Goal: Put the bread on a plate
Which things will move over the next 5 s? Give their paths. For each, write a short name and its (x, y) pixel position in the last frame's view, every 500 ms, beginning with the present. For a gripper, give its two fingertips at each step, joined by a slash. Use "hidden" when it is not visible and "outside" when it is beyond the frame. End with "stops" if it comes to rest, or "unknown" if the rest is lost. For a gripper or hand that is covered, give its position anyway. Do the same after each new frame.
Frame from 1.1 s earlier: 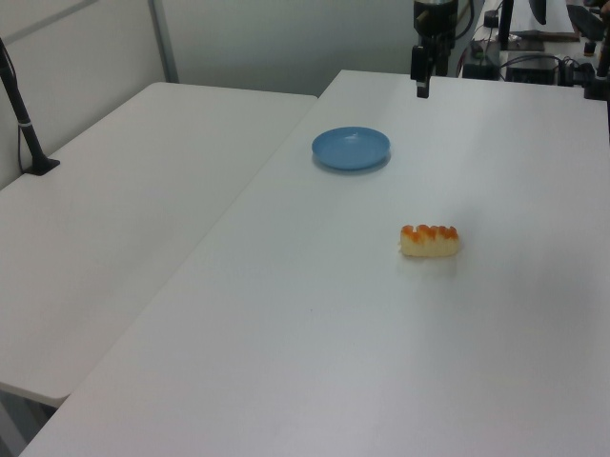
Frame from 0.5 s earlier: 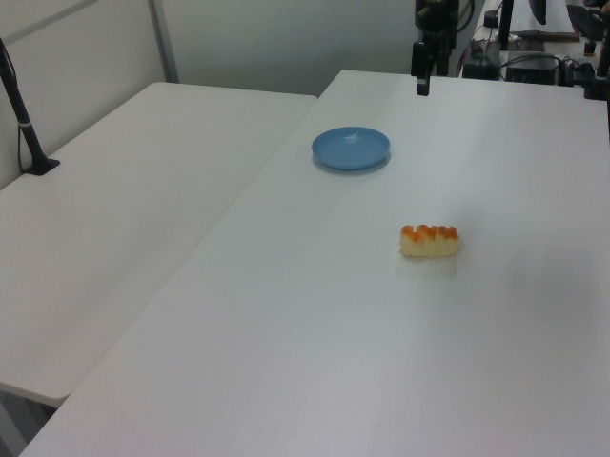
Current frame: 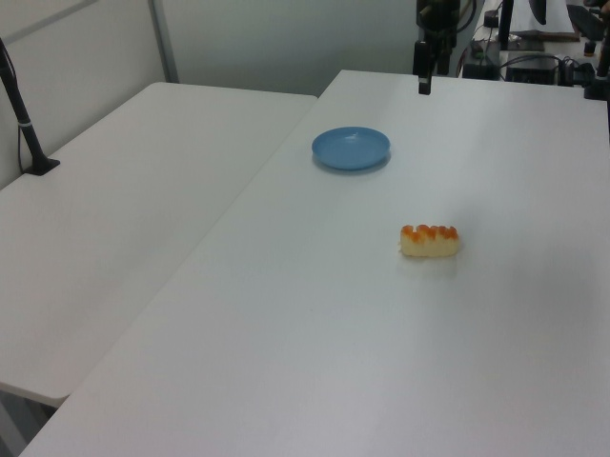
bread loaf: (429, 241) (429, 241) (429, 241) (429, 241) (429, 241) (428, 230) (426, 166) (414, 98) (386, 101) (364, 119) (358, 126)
gripper: (442, 77)/(426, 95) (445, 117)/(434, 139) (443, 173)/(442, 200) (436, 208)/(438, 235) (432, 224)/(434, 250) (429, 243)/(430, 253) (428, 166)/(428, 173) (415, 103)/(412, 109) (387, 107)/(384, 110) (364, 121)/(360, 124) (359, 129)/(353, 133)

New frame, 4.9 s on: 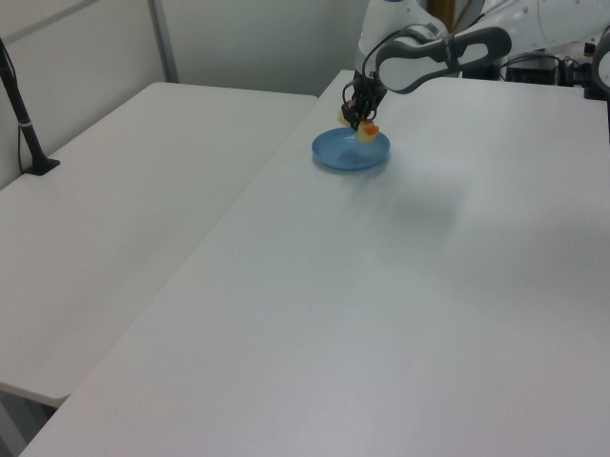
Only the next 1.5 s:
bread loaf: (358, 124) (354, 135) stops
gripper: (360, 127)/(355, 130) (366, 122)/(344, 134) (365, 110)/(340, 125) (410, 92)/(387, 110)

